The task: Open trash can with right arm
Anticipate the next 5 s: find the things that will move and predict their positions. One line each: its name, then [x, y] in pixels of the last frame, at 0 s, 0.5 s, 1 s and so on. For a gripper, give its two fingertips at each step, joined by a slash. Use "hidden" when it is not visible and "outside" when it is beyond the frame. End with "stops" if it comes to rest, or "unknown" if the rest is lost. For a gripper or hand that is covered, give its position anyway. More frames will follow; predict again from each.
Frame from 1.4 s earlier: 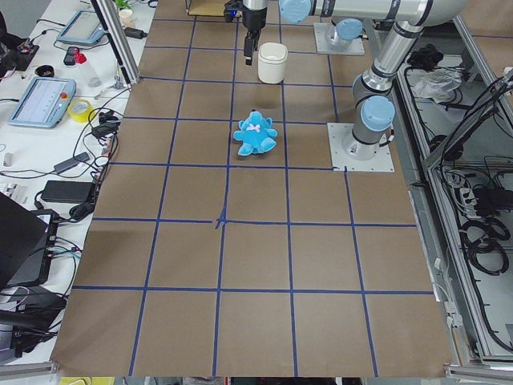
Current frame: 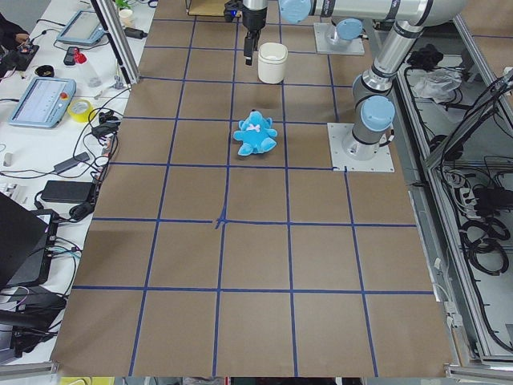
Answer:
right gripper: [253, 26]/[253, 25] [253, 26]/[253, 25] [253, 26]/[253, 25] [253, 26]/[253, 25] [253, 26]/[253, 25] [254, 26]/[254, 25] [254, 26]/[254, 25] [259, 26]/[259, 25] [266, 29]/[266, 27] [269, 35]/[269, 33] [270, 39]/[270, 38]

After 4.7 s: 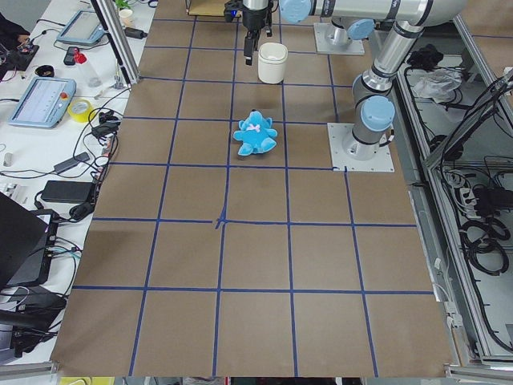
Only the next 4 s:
right gripper: [269, 37]/[269, 35] [271, 40]/[271, 39] [273, 44]/[273, 42] [272, 45]/[272, 43] [269, 42]/[269, 40] [264, 37]/[264, 35] [259, 32]/[259, 30] [256, 29]/[256, 27] [255, 28]/[255, 26]

